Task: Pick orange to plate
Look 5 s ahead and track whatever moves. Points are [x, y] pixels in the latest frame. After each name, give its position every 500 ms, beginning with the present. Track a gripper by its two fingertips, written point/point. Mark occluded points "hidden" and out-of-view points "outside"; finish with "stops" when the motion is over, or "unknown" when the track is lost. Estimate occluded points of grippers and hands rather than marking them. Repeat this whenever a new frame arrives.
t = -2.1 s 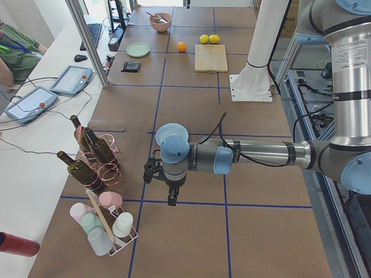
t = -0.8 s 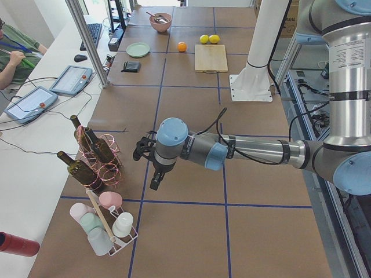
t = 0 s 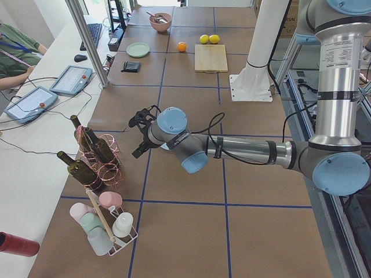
light blue plate: [172, 137] [172, 137] [172, 137] [172, 137] [172, 137] [172, 137] [173, 133] [174, 120] [174, 105] [174, 90] [175, 85]
robot's left gripper: [139, 151]/[154, 138] [154, 149]/[162, 135] [163, 153]/[167, 140] [166, 158]/[169, 146] [166, 155]/[169, 147] [167, 152]/[169, 146] [168, 148]/[168, 148] [171, 128]/[171, 128] [166, 101]/[166, 101] [172, 93]/[172, 93] [174, 94]/[174, 94]

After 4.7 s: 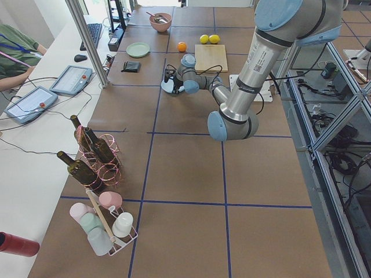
robot's left gripper: [173, 93]/[173, 93] [175, 94]/[175, 93] [171, 95]/[173, 87] [155, 106]/[162, 95] [142, 154]/[152, 139] [157, 204]/[167, 184] [168, 212]/[177, 191] stops
robot's right gripper: [183, 10]/[181, 5] [183, 10]/[181, 5] [183, 9]/[180, 5] [182, 9]/[180, 4] [182, 8]/[179, 4] [180, 7]/[177, 3] [178, 25]/[175, 20] [180, 42]/[177, 36] [179, 48]/[177, 42] [180, 51]/[178, 44] [181, 52]/[179, 45]

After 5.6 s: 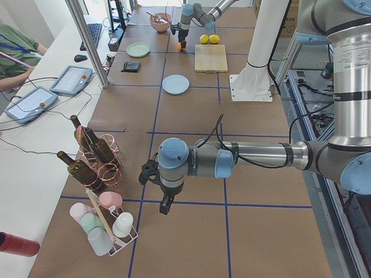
orange: [182, 47] [180, 51] [178, 55] [177, 70] [176, 83] stops
robot's right gripper: [182, 53]/[180, 47] [182, 53]/[179, 47] [178, 61]/[177, 56] [172, 79]/[172, 72] [174, 88]/[174, 80] [174, 88]/[174, 81] [172, 83]/[172, 74] [167, 63]/[166, 55] [160, 36]/[157, 29] [171, 15]/[167, 9] [185, 12]/[183, 6]

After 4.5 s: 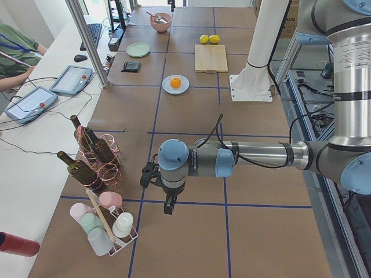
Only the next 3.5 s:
robot's right gripper: [172, 14]/[169, 8] [186, 12]/[183, 6] [189, 10]/[188, 5] [187, 8]/[186, 3] stops

